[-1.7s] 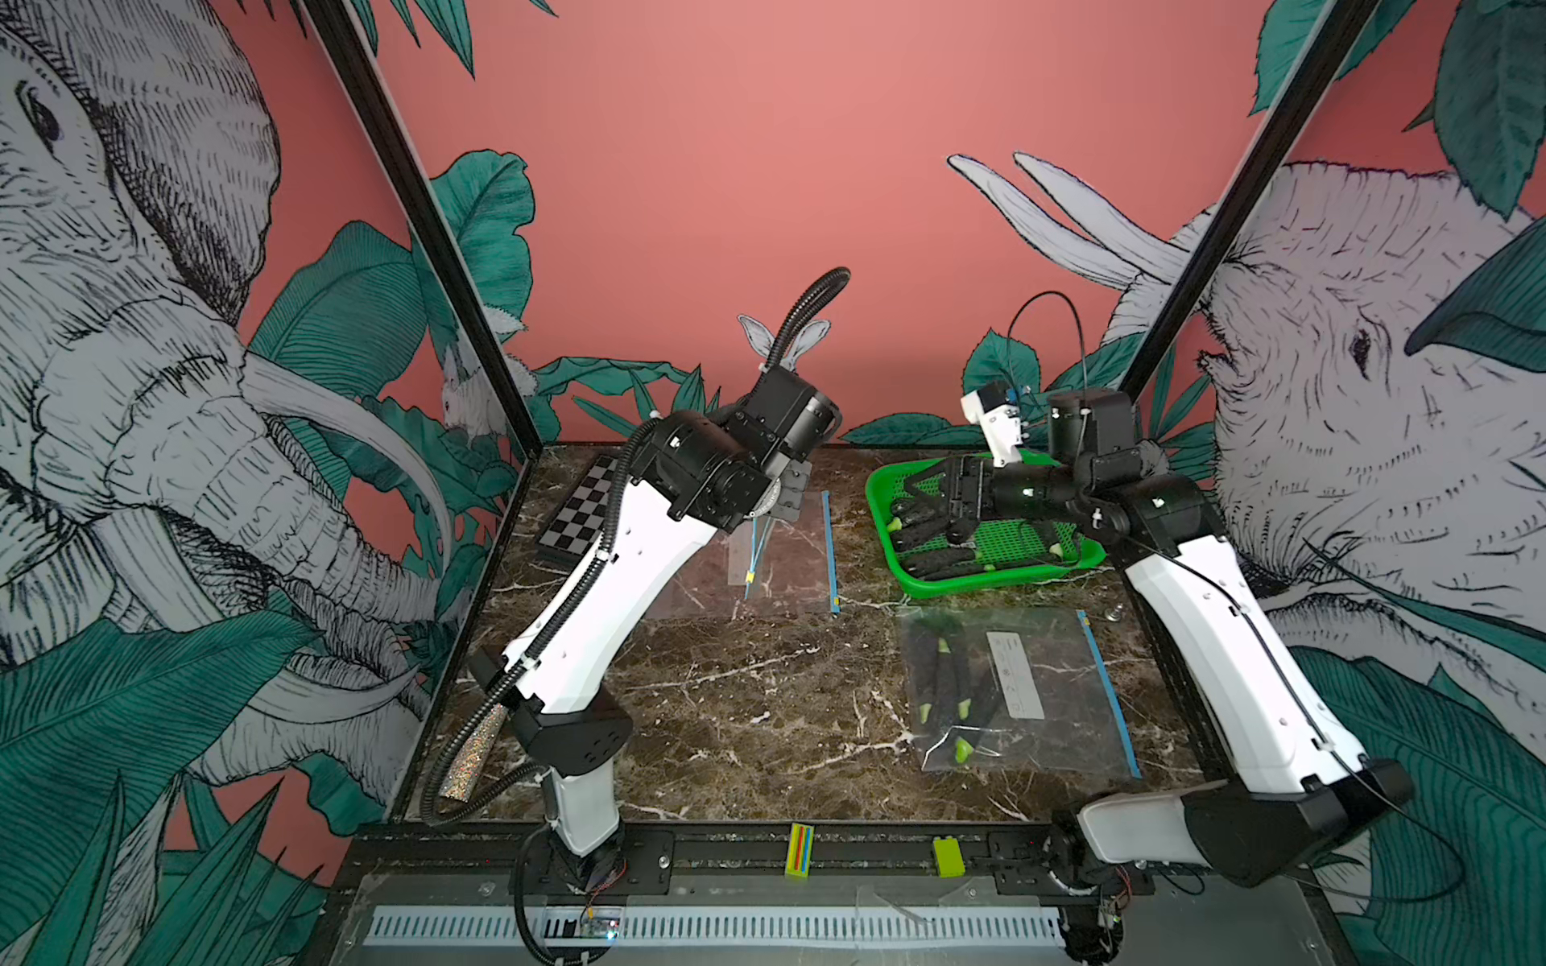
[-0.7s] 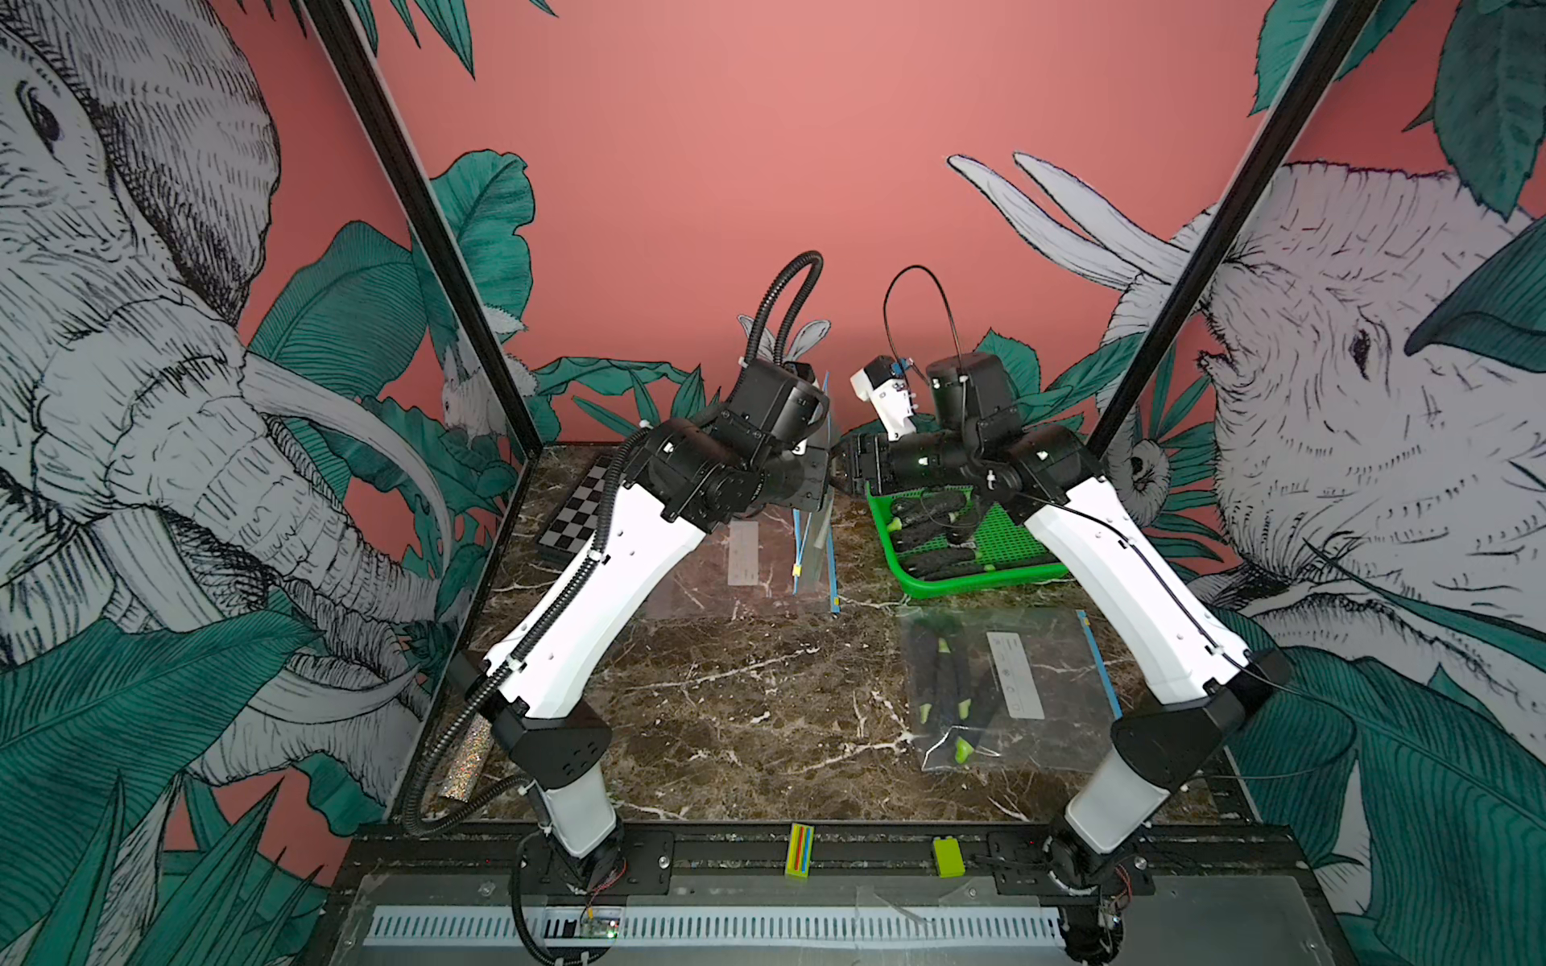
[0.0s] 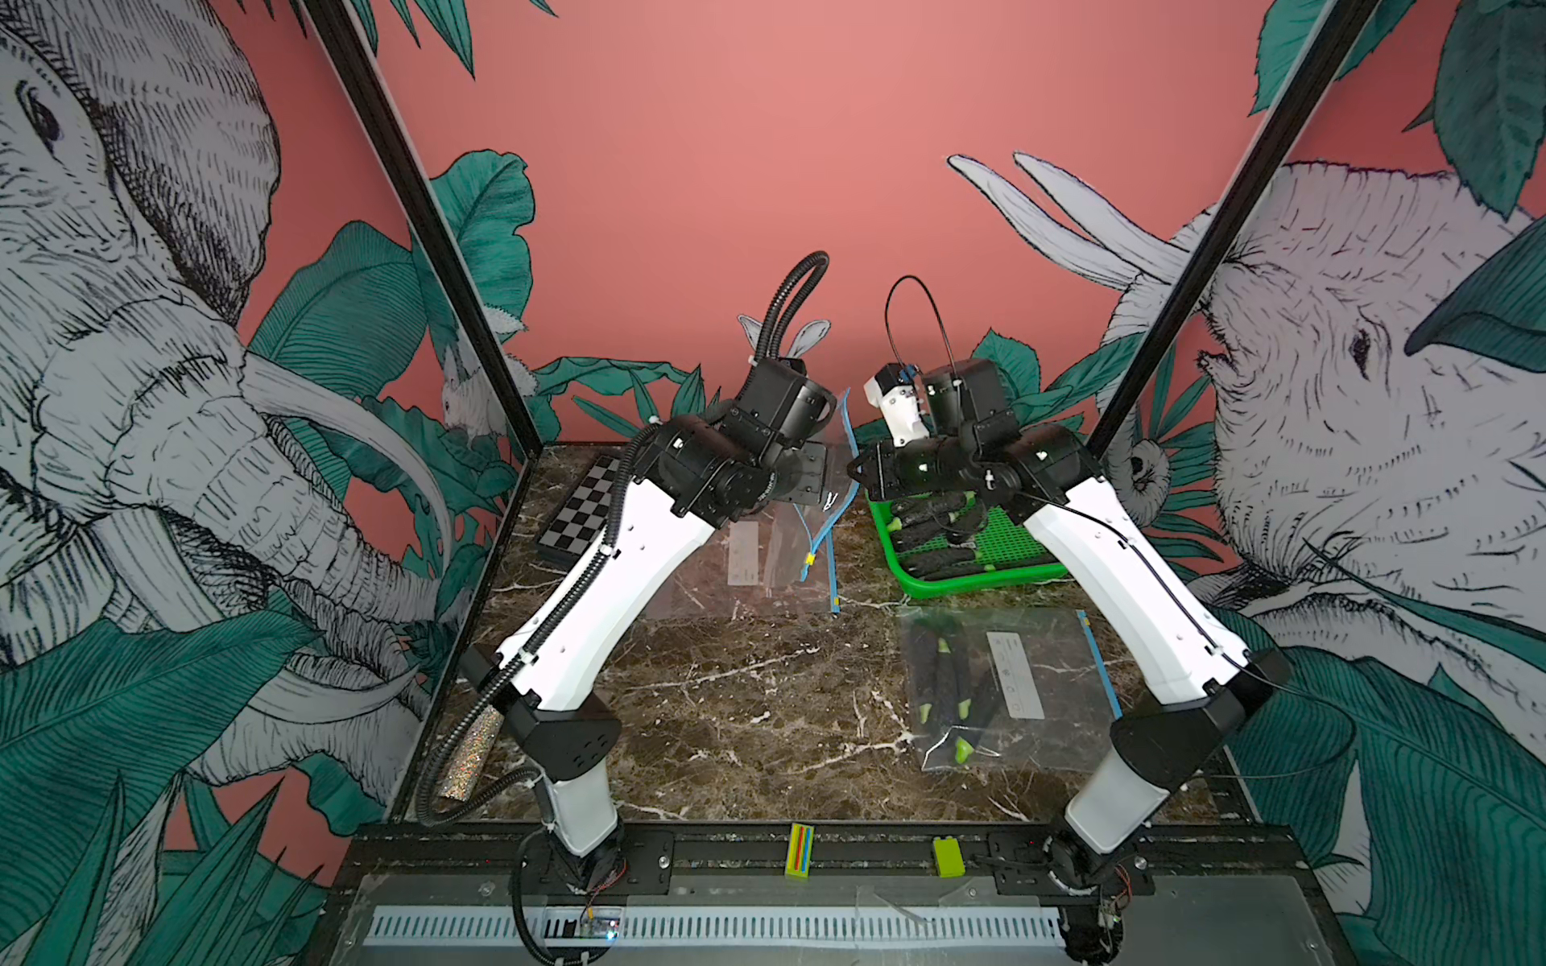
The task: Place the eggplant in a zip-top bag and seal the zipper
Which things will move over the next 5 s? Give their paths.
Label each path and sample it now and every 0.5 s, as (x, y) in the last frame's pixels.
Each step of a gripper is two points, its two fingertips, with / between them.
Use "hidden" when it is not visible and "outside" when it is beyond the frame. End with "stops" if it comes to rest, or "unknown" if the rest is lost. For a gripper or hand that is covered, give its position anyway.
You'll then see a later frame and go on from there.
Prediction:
clear zip-top bag with blue zipper: (807, 490) (787, 492) (767, 494) (752, 502) (758, 534) (802, 553) (807, 563) (809, 568) stops
dark eggplant with green stem: (969, 517) (969, 517) (969, 517) (969, 517) (969, 517) (969, 517) (969, 514) (976, 500) (976, 454) (891, 461) (872, 485)
robot's left gripper: (799, 467)/(799, 467) (815, 488)/(815, 488) (810, 480)/(810, 480) (726, 435)/(726, 435) (762, 502)/(762, 502) (811, 535)/(811, 535) (827, 539)/(827, 539) (836, 544)/(836, 544) (846, 547)/(846, 547) stops
robot's right gripper: (847, 470)/(850, 470) (856, 493)/(872, 493) (961, 471)/(987, 481) (959, 481)/(991, 500) (956, 497)/(985, 514) (955, 512)/(980, 527) (957, 519)/(970, 527) (967, 503)/(979, 510) (960, 465)/(970, 470) (874, 482)/(885, 483) (859, 502)/(869, 502)

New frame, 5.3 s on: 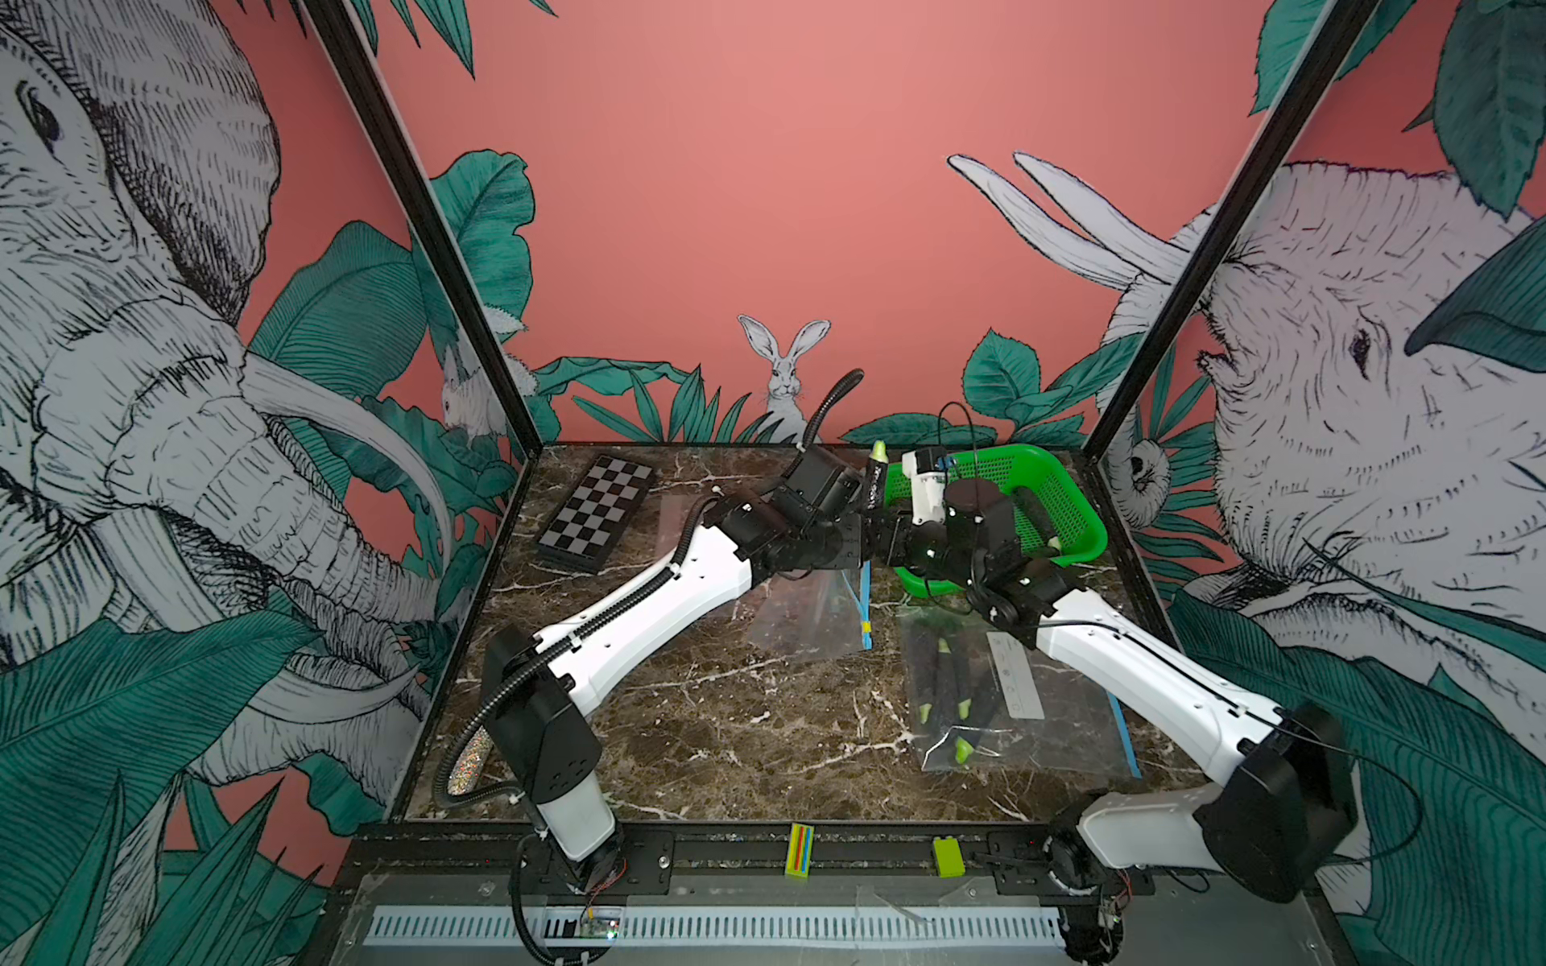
dark eggplant with green stem: (872, 500) (866, 518) (858, 530) (861, 530) (863, 525) (861, 525) (862, 526) (862, 522) (855, 526) (860, 522) (855, 507)
robot's right gripper: (858, 518)/(869, 518) (850, 540)/(862, 538) (845, 542)/(857, 541) (844, 550)/(857, 548) (849, 541)/(862, 540) (840, 543)/(853, 542) (841, 553)/(861, 551) (850, 534)/(861, 533) (836, 547)/(846, 547) (834, 552)/(862, 550) (852, 546)/(878, 543)

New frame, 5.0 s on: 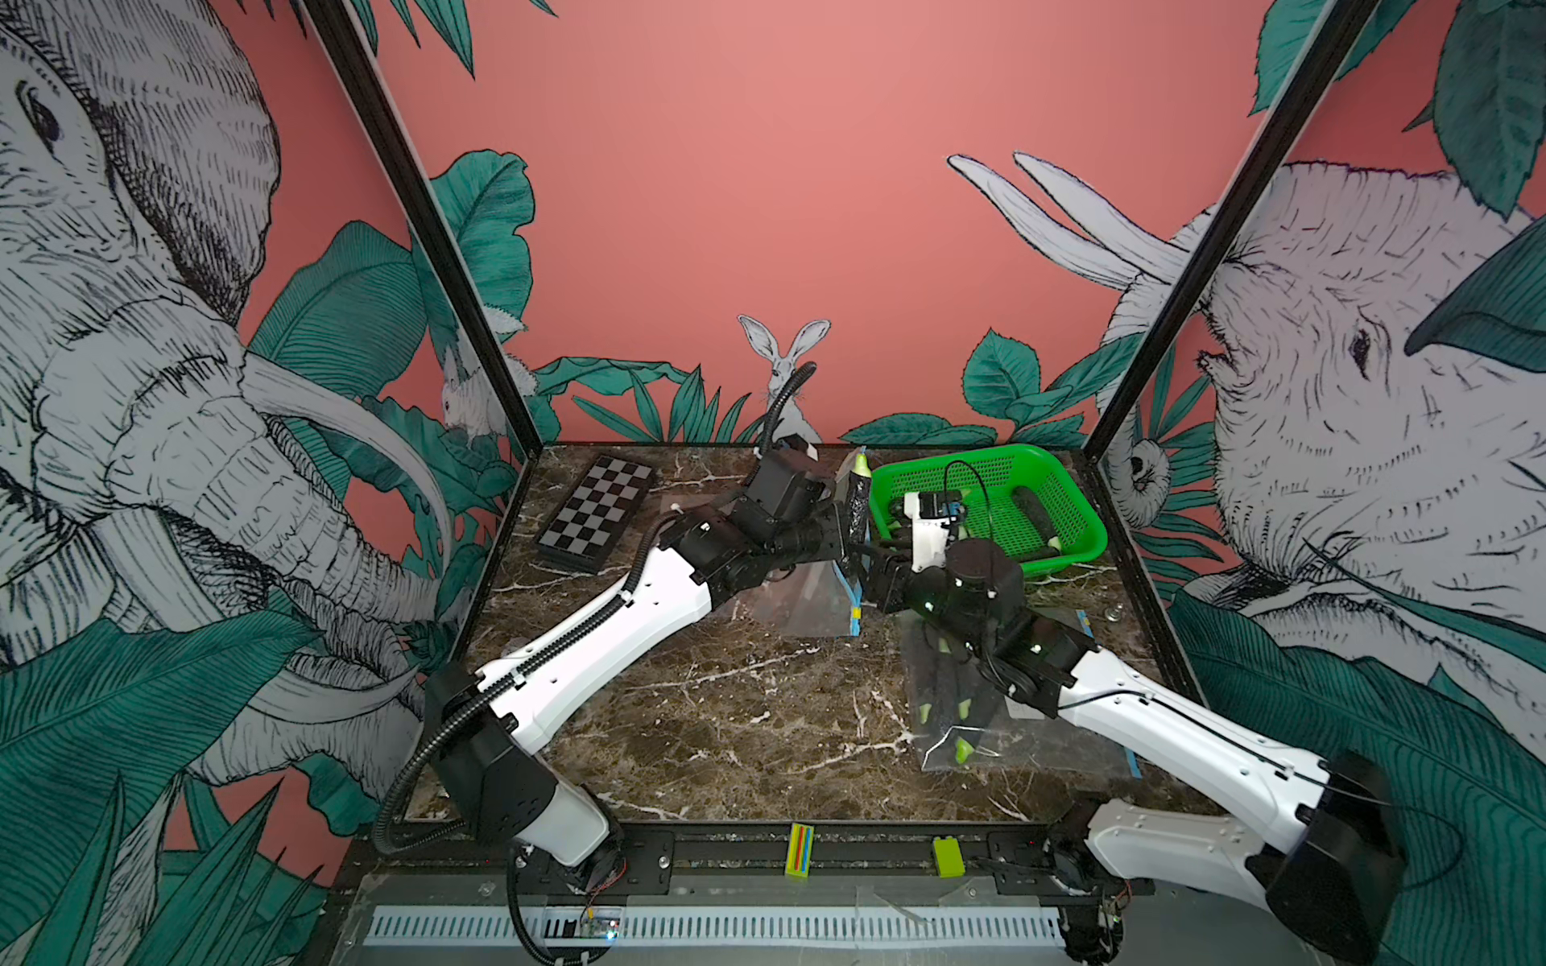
clear zip-top bag with blue zipper: (809, 558) (809, 558) (806, 555) (808, 552) (825, 545) (832, 541) (806, 518) (785, 537) (768, 568) (750, 600) (750, 606)
dark eggplant with green stem: (855, 507) (853, 507) (853, 508) (853, 516) (845, 537) (835, 568) (804, 559) (777, 575) (751, 600) (725, 625) (723, 630)
robot's left gripper: (838, 526)/(838, 526) (837, 525)/(837, 525) (836, 524)/(836, 524) (835, 523)/(835, 523) (835, 524)/(835, 524) (831, 517)/(831, 517) (817, 481)/(817, 481) (691, 481)/(691, 481) (741, 539)/(741, 539) (783, 559)/(783, 559) (799, 558)/(799, 558)
robot's right gripper: (852, 546)/(878, 543) (874, 553)/(888, 552) (854, 557)/(862, 556) (851, 551)/(851, 551) (873, 532)/(874, 532) (883, 530)/(889, 529) (944, 489)/(961, 489) (958, 470)/(987, 479) (940, 487)/(970, 503) (929, 496)/(953, 519) (930, 504)/(945, 521)

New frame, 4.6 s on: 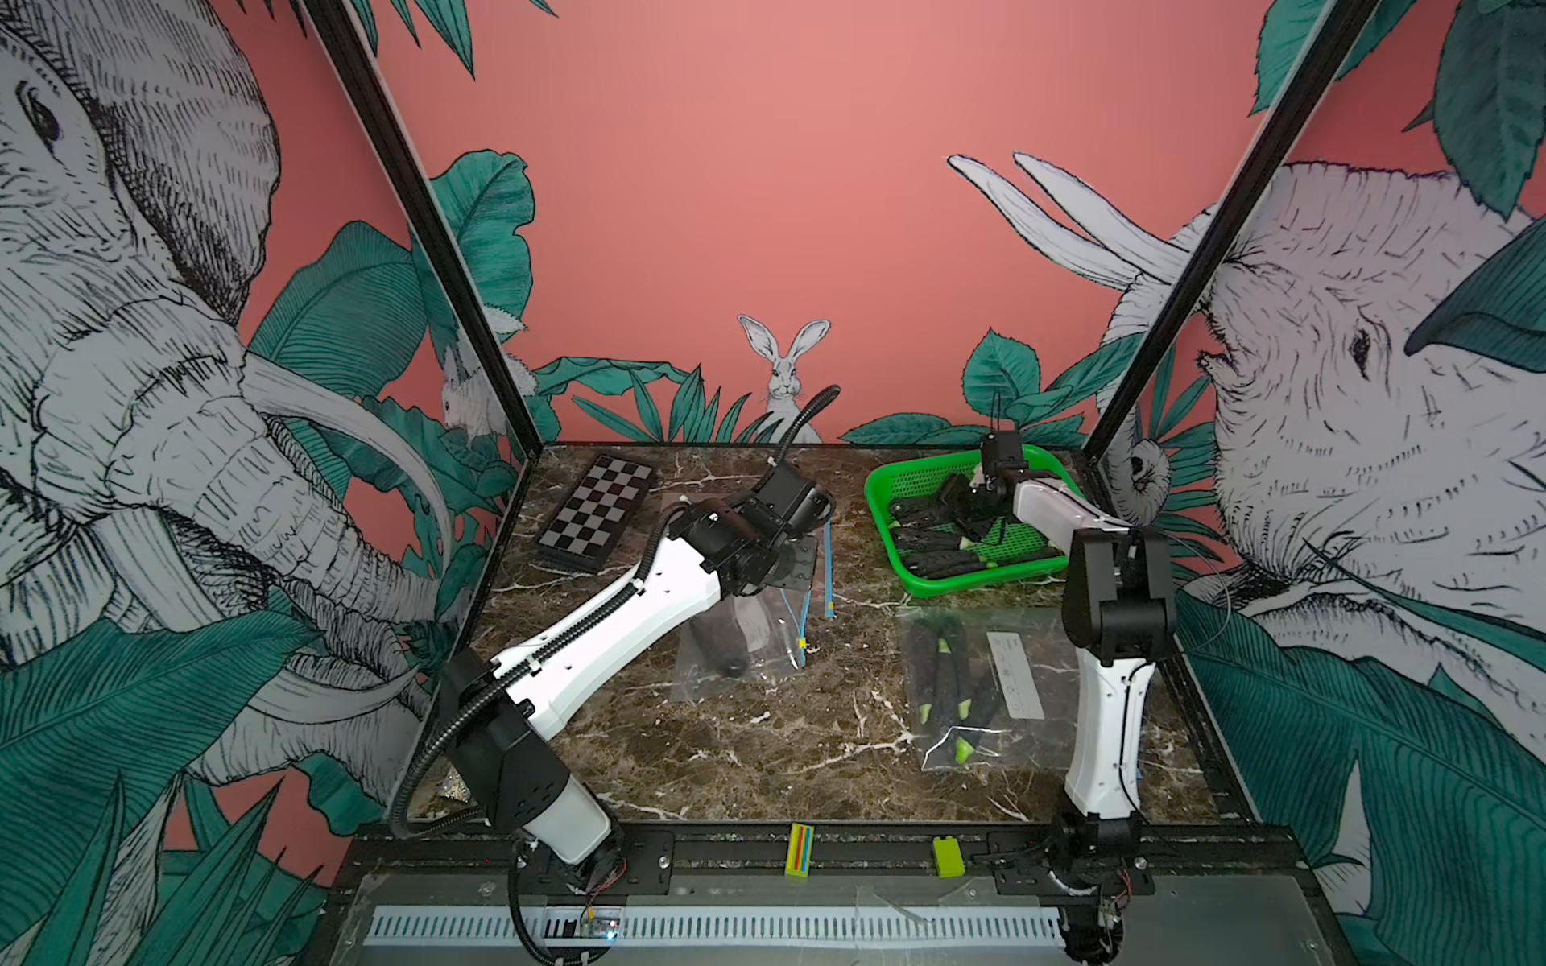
dark eggplant with green stem: (930, 534) (941, 518) (951, 502) (961, 485) (895, 499) (845, 509) (850, 500) (829, 535) (808, 569) (792, 600) (788, 609)
robot's right gripper: (929, 501)/(951, 524) (930, 501)/(944, 519) (934, 504)/(942, 513) (963, 470)/(972, 477) (883, 489)/(893, 491) (830, 510)/(842, 509) (847, 494)/(858, 493) (821, 522)/(833, 520) (812, 554)/(825, 550) (815, 565)/(844, 554) (920, 490)/(959, 496)

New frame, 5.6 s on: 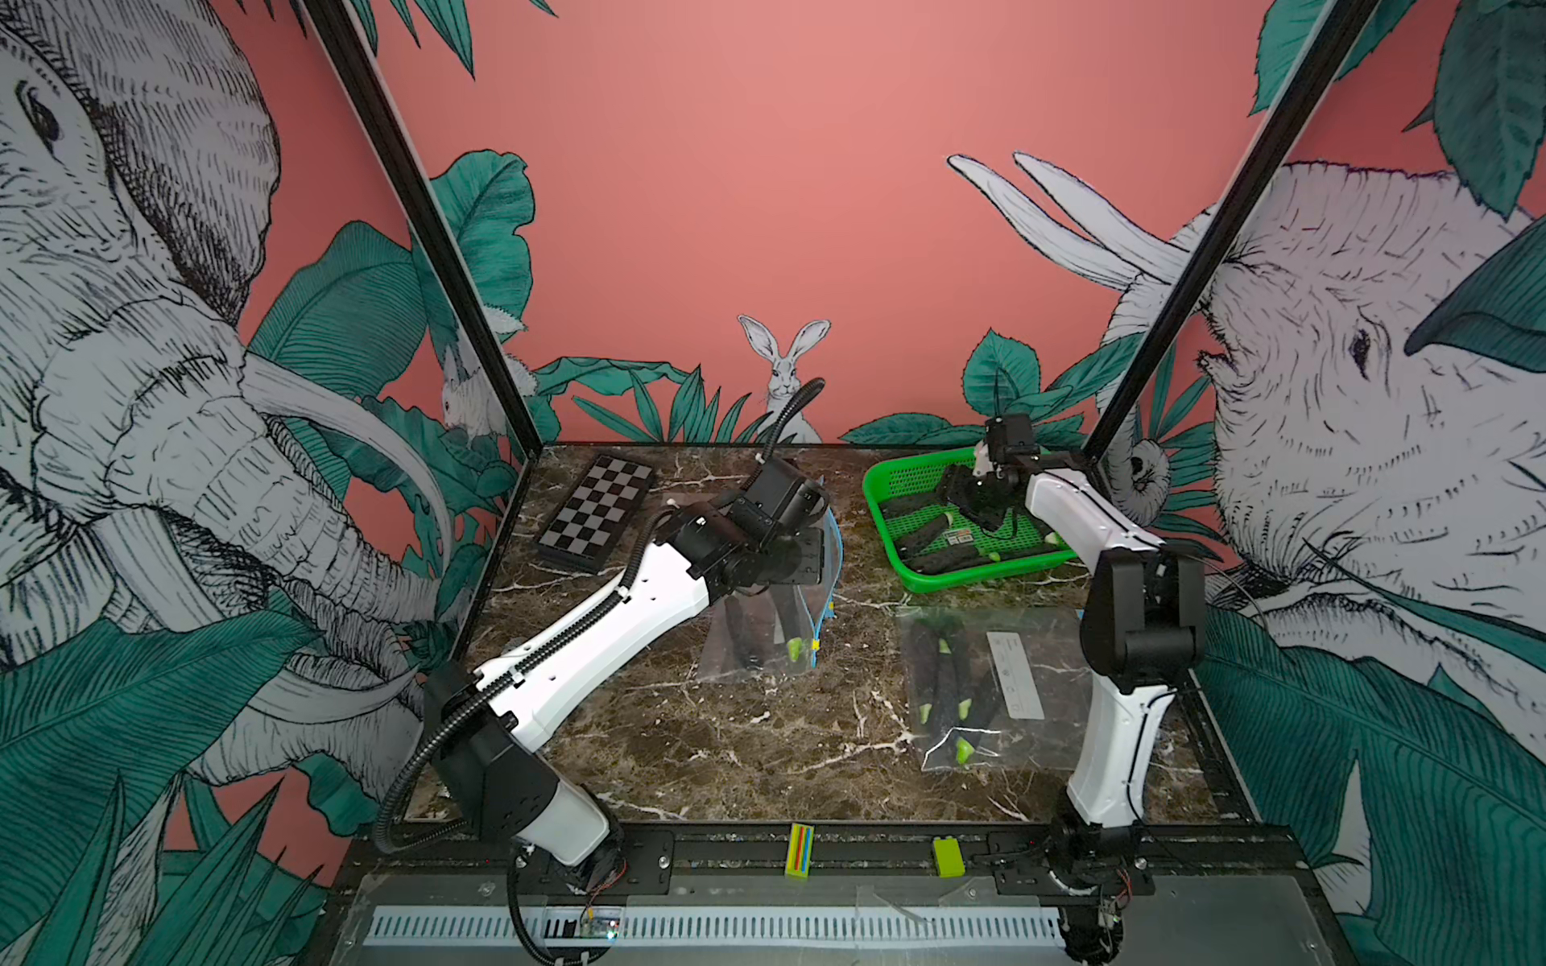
dark eggplant with green stem: (930, 534) (930, 534) (932, 534) (946, 518) (940, 493) (880, 494) (816, 517) (809, 546) (785, 596) (770, 620) (761, 627)
robot's right gripper: (931, 495)/(961, 513) (916, 515)/(943, 531) (918, 518)/(936, 527) (936, 504)/(947, 510) (952, 467)/(963, 472) (862, 469)/(873, 469) (810, 491)/(822, 490) (813, 518)/(829, 516) (836, 513)/(871, 510) (981, 468)/(1022, 489) (989, 484)/(1027, 501)

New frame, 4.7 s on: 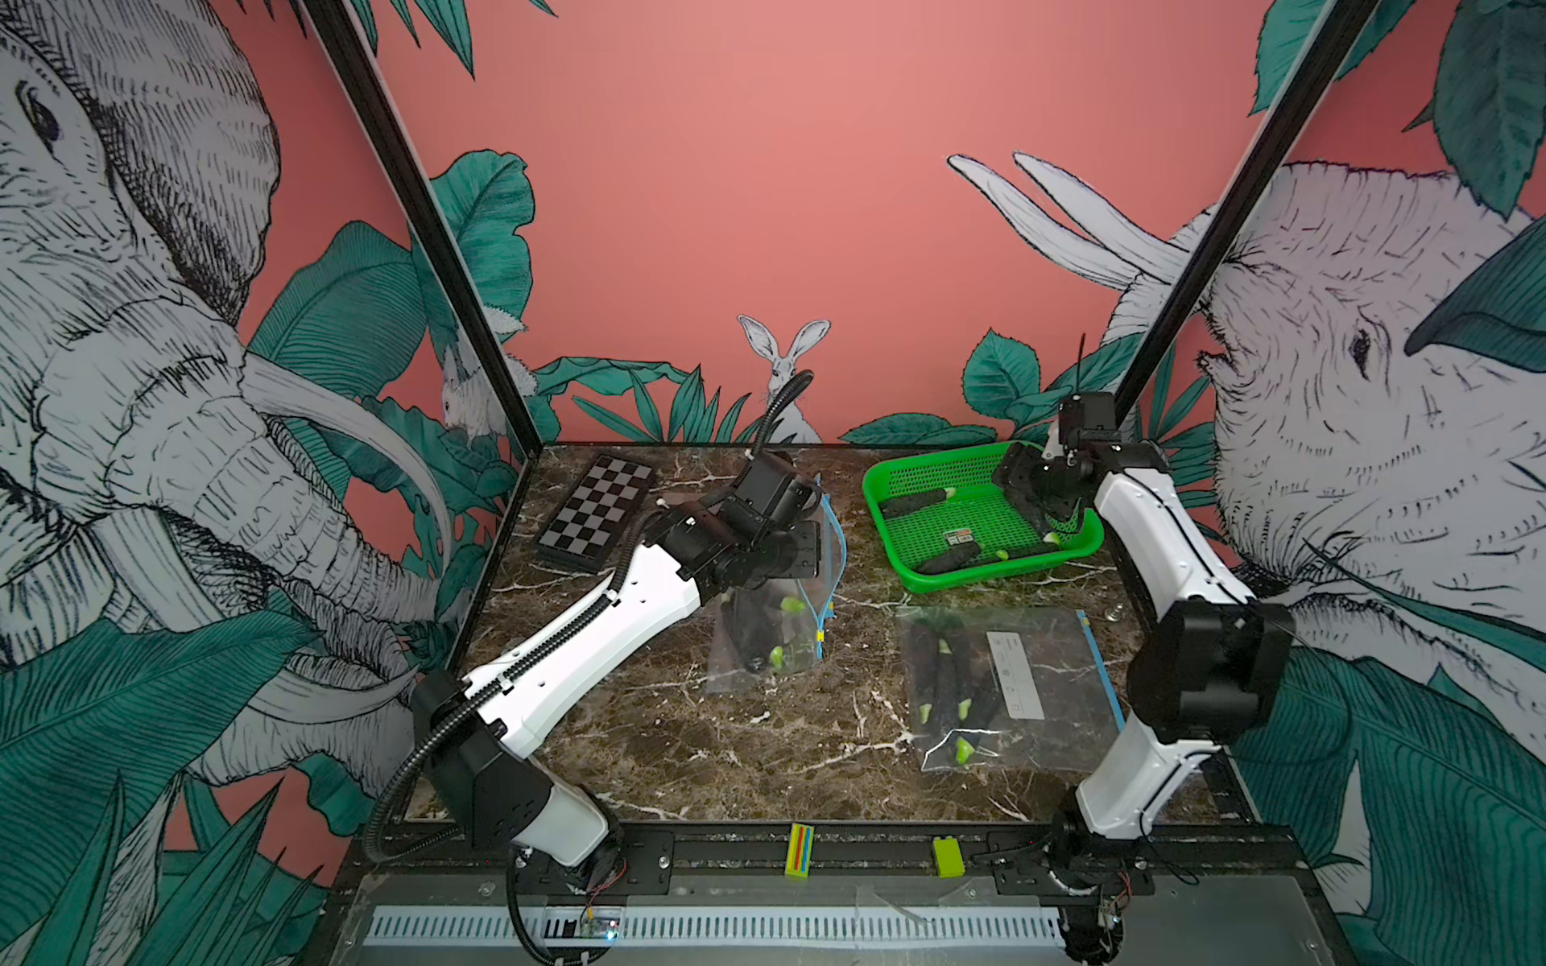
dark eggplant with green stem: (1029, 512) (1029, 512) (1028, 512) (1022, 512) (1011, 510) (1010, 483) (968, 479) (882, 492) (838, 504) (831, 538) (810, 578)
robot's right gripper: (993, 474)/(1031, 498) (995, 492)/(1033, 501) (1016, 512)/(1051, 517) (1011, 528)/(1038, 533) (1009, 530)/(1021, 532) (1009, 504)/(1018, 505) (980, 516)/(989, 517) (856, 504)/(864, 502) (827, 533)/(837, 531) (820, 545)/(833, 542) (830, 556)/(859, 549)

